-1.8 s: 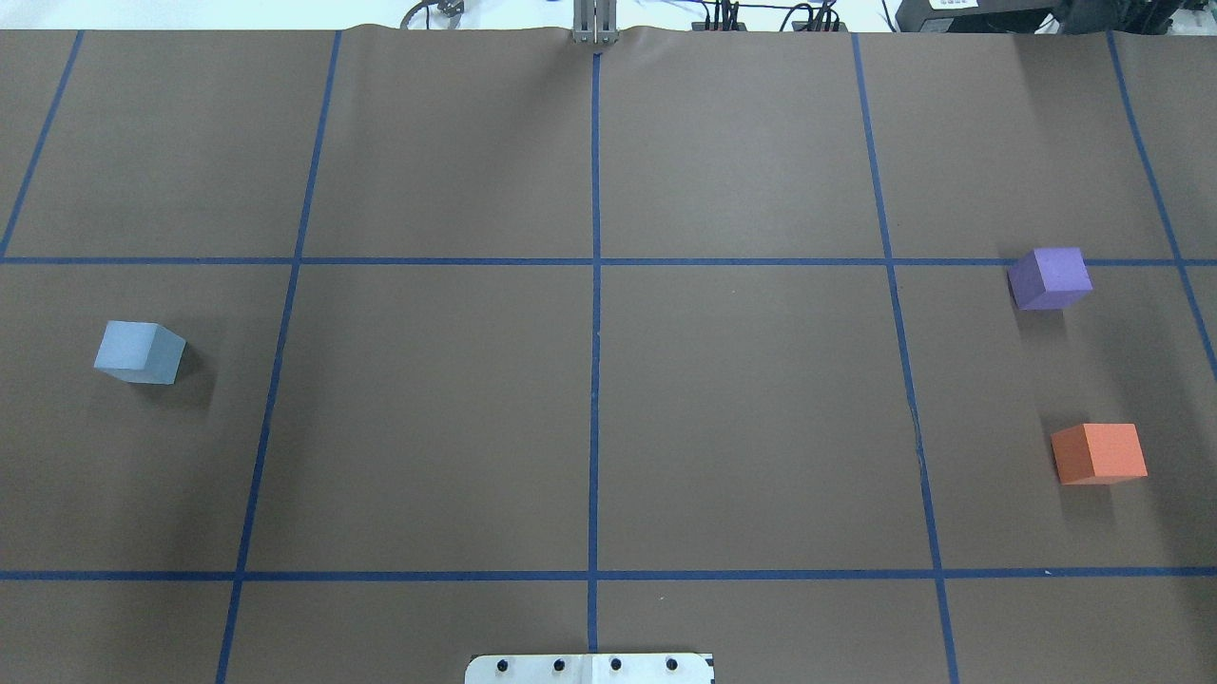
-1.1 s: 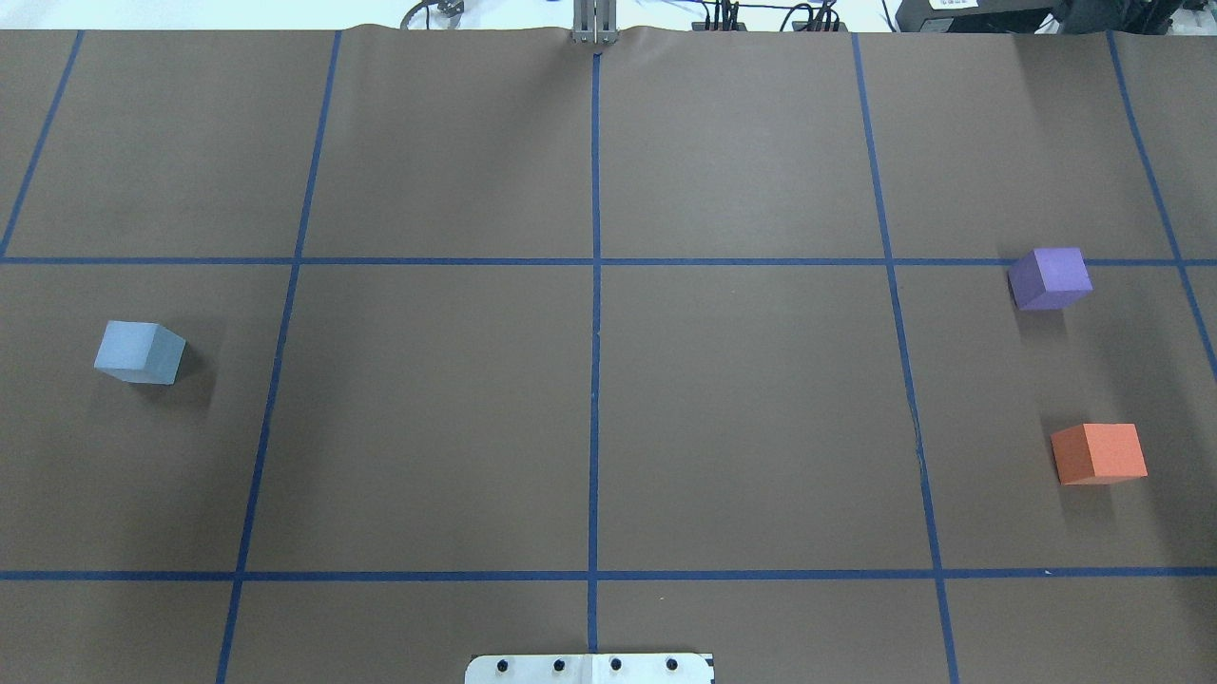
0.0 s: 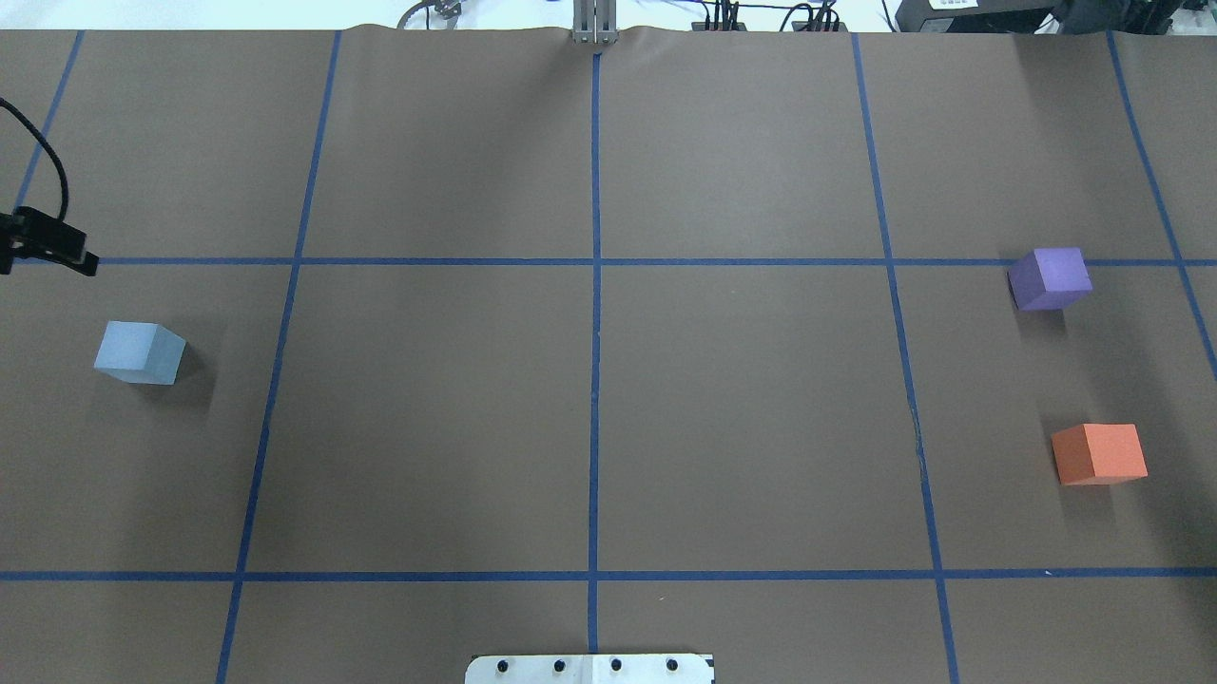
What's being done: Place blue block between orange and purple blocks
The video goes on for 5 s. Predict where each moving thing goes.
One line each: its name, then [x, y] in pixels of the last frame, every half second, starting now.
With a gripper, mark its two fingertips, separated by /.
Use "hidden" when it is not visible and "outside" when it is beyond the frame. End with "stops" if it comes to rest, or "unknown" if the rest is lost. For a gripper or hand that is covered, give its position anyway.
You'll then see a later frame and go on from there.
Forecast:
light blue block: [141, 352] [141, 352] [141, 352] [138, 352] [136, 356] [187, 334] [343, 303] [533, 320] [594, 334] [605, 340] [605, 340]
robot's left gripper: [13, 265]/[92, 268] [84, 314]/[161, 316] [88, 332]/[164, 336] [92, 336]/[164, 342] [121, 346]/[167, 351] [155, 337]/[202, 340] [315, 288]/[367, 286] [526, 321]/[574, 316] [577, 330]/[621, 327] [565, 322]/[630, 317] [508, 260]/[585, 255]
robot's right gripper: outside outside outside outside outside outside outside outside outside outside [1032, 197]/[1112, 214]

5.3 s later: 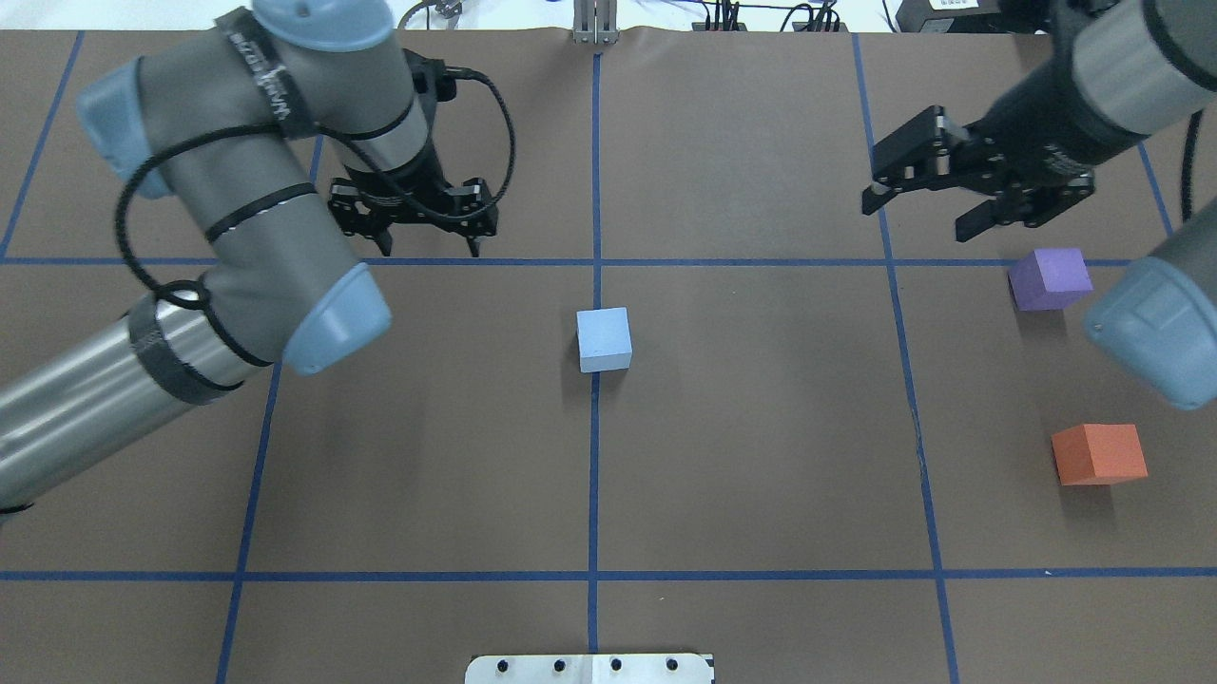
light blue block: [605, 340] [605, 340] [605, 340] [605, 340] [605, 340] [606, 340] [615, 332] [640, 312] [849, 264] [1034, 255] [1107, 288]
robot's left gripper: [399, 249]/[479, 250] [189, 226]/[270, 241] [29, 190]/[111, 218] [8, 190]/[90, 220] [6, 192]/[88, 222] [6, 194]/[87, 224] [5, 194]/[87, 224] [5, 195]/[86, 225] outside/[72, 231] stops
robot's right gripper: [870, 208]/[956, 231] [671, 281]/[764, 286] [597, 317]/[678, 312] [571, 325]/[645, 318] [574, 335]/[645, 325] [575, 344]/[643, 335] [582, 349]/[628, 344] [614, 320]/[663, 317] [811, 265]/[865, 265] [1029, 261]/[1084, 258] [1082, 295]/[1137, 294]

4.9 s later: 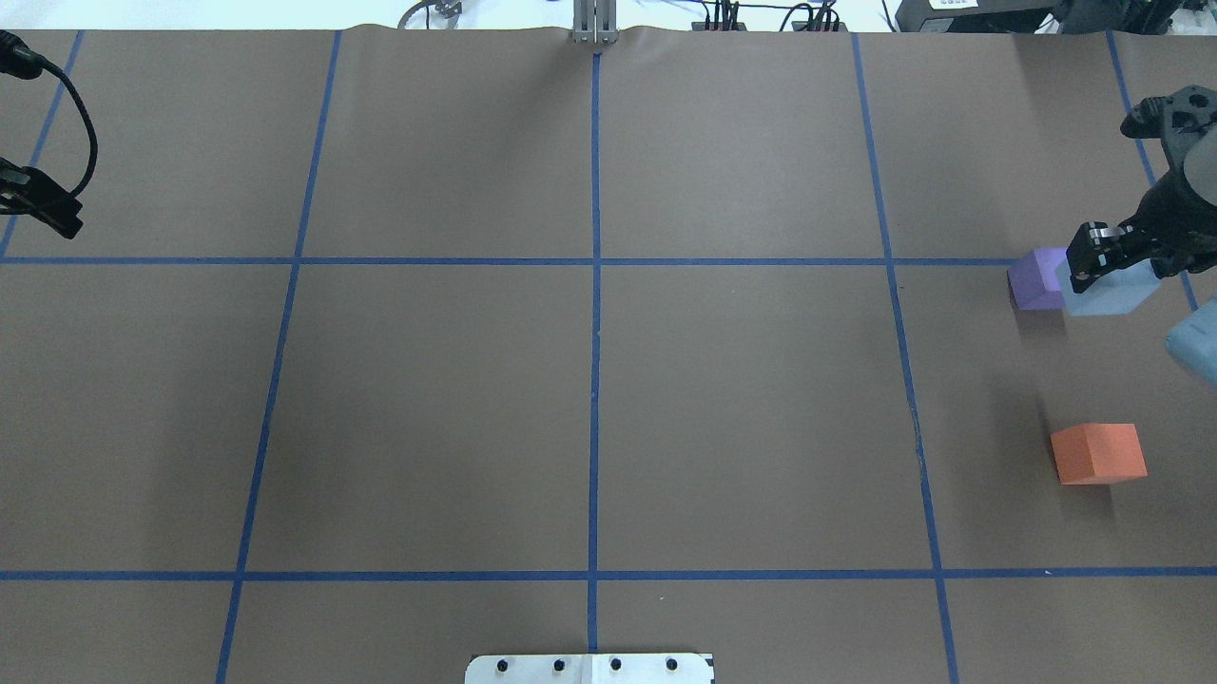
light blue block: [1109, 281] [1103, 308] [1084, 333] [1080, 345] [1072, 349] [1059, 352] stops
robot's left gripper: outside/[71, 230] outside/[72, 229] outside/[73, 232] outside/[73, 232] outside/[73, 232] outside/[74, 232] outside/[69, 229] outside outside outside outside
robot's right gripper: [1077, 288]/[1132, 286] [1077, 315]/[1129, 314] [1055, 340]/[1105, 338] [1055, 353]/[1104, 351] [1046, 355]/[1095, 353] [1033, 348]/[1103, 344] [1072, 310]/[1152, 306] outside outside outside outside

